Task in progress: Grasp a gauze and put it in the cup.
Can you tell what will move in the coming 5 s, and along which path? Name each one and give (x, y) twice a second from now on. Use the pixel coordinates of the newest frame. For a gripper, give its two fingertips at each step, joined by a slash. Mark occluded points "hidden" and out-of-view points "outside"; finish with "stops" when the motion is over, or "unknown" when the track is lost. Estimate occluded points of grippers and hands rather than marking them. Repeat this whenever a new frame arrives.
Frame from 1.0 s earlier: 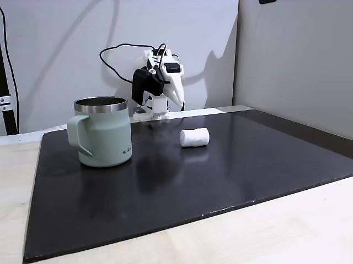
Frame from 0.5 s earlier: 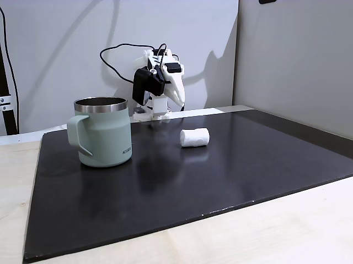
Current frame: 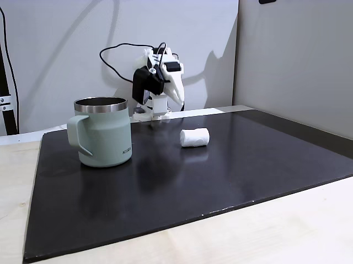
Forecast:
white gauze roll: (195, 137) (195, 137) (195, 137) (195, 137) (195, 137) (194, 136) (194, 118) (188, 78) (157, 57) (118, 62) (111, 78)
white robot gripper: (183, 104)/(181, 104) (186, 86)/(184, 86) (190, 104)/(186, 102) (193, 127)/(188, 122) (195, 143)/(191, 135) (193, 145)/(191, 139) (191, 124)/(191, 122) (185, 84)/(186, 83) (153, 64)/(158, 64) (110, 69)/(120, 69) (98, 84)/(112, 85)

